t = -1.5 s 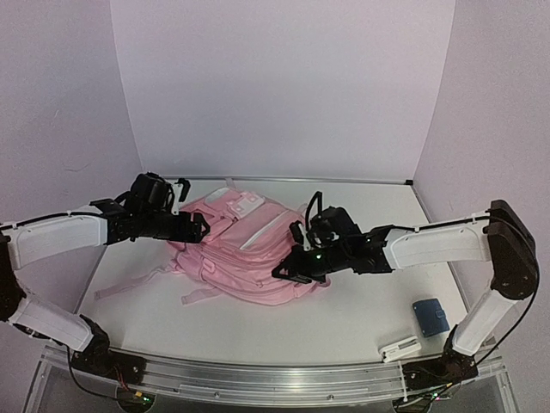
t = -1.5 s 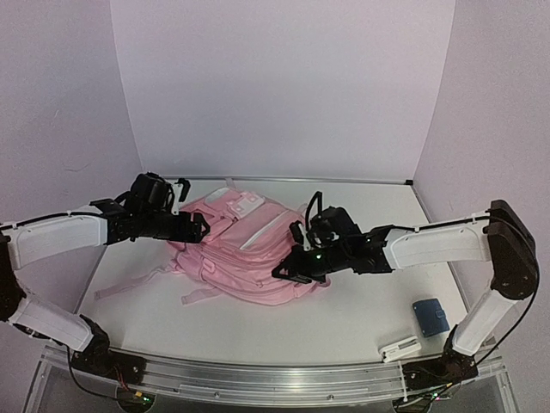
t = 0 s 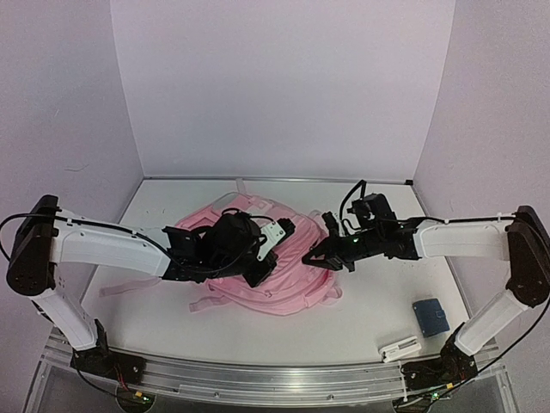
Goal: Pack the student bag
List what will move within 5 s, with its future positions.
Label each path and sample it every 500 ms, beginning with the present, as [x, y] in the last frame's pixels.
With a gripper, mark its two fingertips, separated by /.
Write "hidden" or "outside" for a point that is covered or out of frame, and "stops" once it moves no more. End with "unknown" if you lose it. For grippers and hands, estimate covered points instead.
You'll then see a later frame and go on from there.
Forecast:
pink backpack: [256, 254] [258, 259] [258, 261] [254, 266] [254, 268] [242, 272] [237, 278] [245, 288] [238, 286] [232, 277] [234, 277]
robot's left gripper: [272, 257]/[273, 258] [263, 263]/[266, 266] [277, 227]/[300, 247] [291, 244]/[292, 245] [287, 248]/[288, 249] [276, 257]/[277, 258] [274, 269]/[275, 270] [274, 285]/[275, 287] [233, 263]/[260, 274] [162, 271]/[195, 262] [175, 276]/[204, 262]
robot's right gripper: [307, 260]/[307, 260] [320, 248]/[320, 248] [309, 256]/[309, 256] [309, 259]/[309, 259] [317, 256]/[318, 256] [303, 246]/[303, 246] [297, 223]/[298, 225] [313, 219]/[321, 223] [292, 238]/[306, 241] [276, 262]/[284, 263] [278, 272]/[279, 272]

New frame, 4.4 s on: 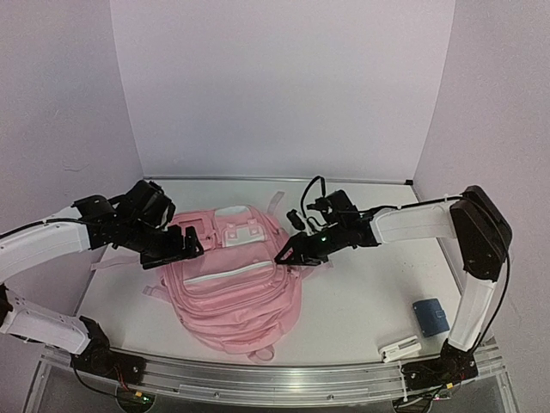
pink backpack: [232, 277] [234, 277] [238, 275] [242, 273] stops
robot's left gripper: [169, 260]/[202, 252] [169, 278]/[199, 265] [196, 242]/[222, 231] [168, 250]/[193, 239] [175, 262]/[192, 252] [185, 260]/[193, 256] [191, 258]/[192, 257] [192, 256]/[193, 255] [191, 256]/[192, 255] stops
robot's right gripper: [277, 261]/[287, 262] [277, 268]/[277, 268] [283, 280]/[292, 281] [261, 264]/[278, 260] [260, 265]/[282, 261] [266, 272]/[286, 269] [260, 280]/[275, 275] [251, 317]/[264, 309] [253, 303]/[265, 300] [251, 305]/[258, 305] [248, 309]/[251, 310]

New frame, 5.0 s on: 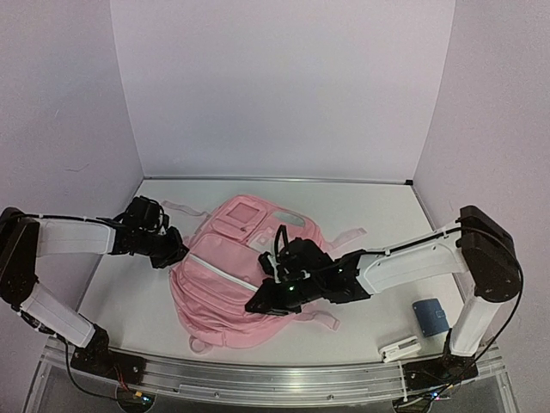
pink backpack: [243, 271] [240, 272] [239, 272] [239, 271] [243, 269] [249, 266] [254, 263] [259, 264] stops
robot's left gripper: [187, 254]/[188, 253] [182, 255]/[183, 254] [180, 254]/[181, 253] [178, 254]/[180, 254] [184, 256]/[185, 255] [187, 253]/[188, 252] [200, 255]/[201, 254] [198, 259]/[204, 255] [206, 243]/[235, 250] [244, 260]/[262, 288] [241, 258]/[255, 282]
robot's right gripper: [248, 309]/[251, 310] [243, 314]/[247, 315] [239, 314]/[247, 316] [244, 316]/[244, 316] [260, 296]/[260, 296] [220, 297]/[221, 297] [211, 283]/[211, 283] [207, 279]/[220, 279] [295, 212]/[324, 221] [328, 228]/[359, 238] [354, 232]/[384, 245]

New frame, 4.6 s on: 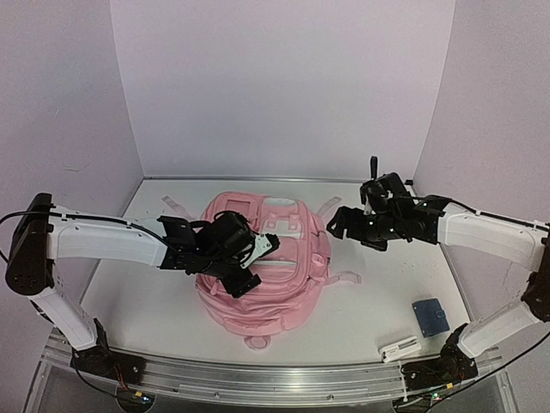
blue wallet: [431, 317] [431, 317] [431, 317] [431, 317] [431, 317] [431, 317] [431, 317] [413, 305] [391, 290] [388, 288] [379, 297]
robot's left gripper: [242, 261]/[256, 284] [241, 257]/[255, 283] [246, 260]/[255, 276] [258, 242]/[259, 243] [261, 225]/[262, 226] [258, 222]/[259, 223] stops
robot's right gripper: [330, 228]/[361, 238] [367, 236]/[397, 250] [395, 237]/[423, 258] [417, 259]/[440, 285] [408, 285]/[431, 306] [379, 279]/[400, 300] [409, 278]/[427, 305] [405, 292]/[424, 315] [364, 261]/[384, 283] [385, 257]/[411, 274] [379, 283]/[403, 297]

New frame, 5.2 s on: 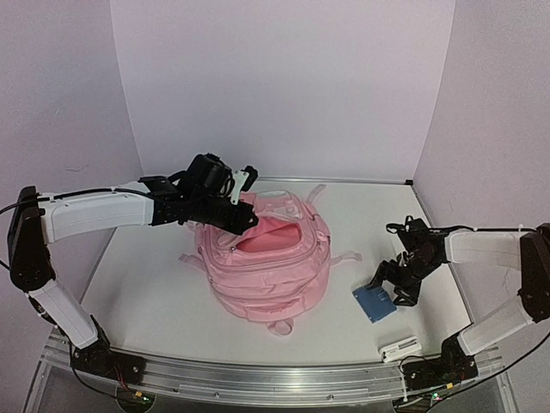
blue wallet: [375, 302] [365, 302] [360, 295] [351, 255] [303, 245] [283, 236] [273, 230] [272, 231] [272, 231] [271, 230] [268, 228]
robot's left gripper: [254, 221]/[255, 221] [254, 220]/[255, 221] [257, 221]/[258, 221] [257, 220]/[258, 220] [261, 221]/[262, 221] [262, 222]/[263, 222] [263, 217]/[264, 218] [263, 215]/[263, 215] [260, 213]/[261, 213] [259, 211]/[260, 211] [255, 208]/[256, 208]
robot's right gripper: [370, 288]/[393, 303] [362, 300]/[380, 309] [373, 298]/[373, 298] [364, 255]/[364, 255] [316, 249]/[316, 249] [297, 235]/[297, 235] [286, 229]/[286, 229] [280, 218]/[296, 238] [359, 272]/[383, 290] [384, 329]/[408, 346] [375, 333]/[394, 347]

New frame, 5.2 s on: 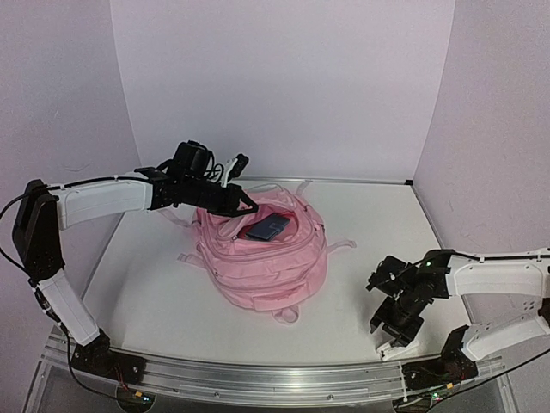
white stapler: [398, 348] [380, 328] [373, 322] [366, 321] [363, 323] [343, 270] [303, 236] [275, 233] stops
robot's left gripper: [255, 208]/[256, 208] [255, 207]/[255, 207] [250, 208]/[251, 208] [250, 208]/[251, 208] [250, 208]/[251, 208] [251, 207]/[252, 207] [256, 206]/[257, 206] [264, 213]/[264, 213] stops
robot's right gripper: [373, 331]/[391, 344] [343, 283]/[360, 297] [362, 294]/[391, 316] [364, 305]/[383, 321] [364, 310]/[376, 318] [345, 254]/[354, 259] [295, 217]/[303, 222] [267, 223]/[275, 227] [266, 214]/[285, 225] [283, 214]/[304, 230] [270, 232]/[281, 239]

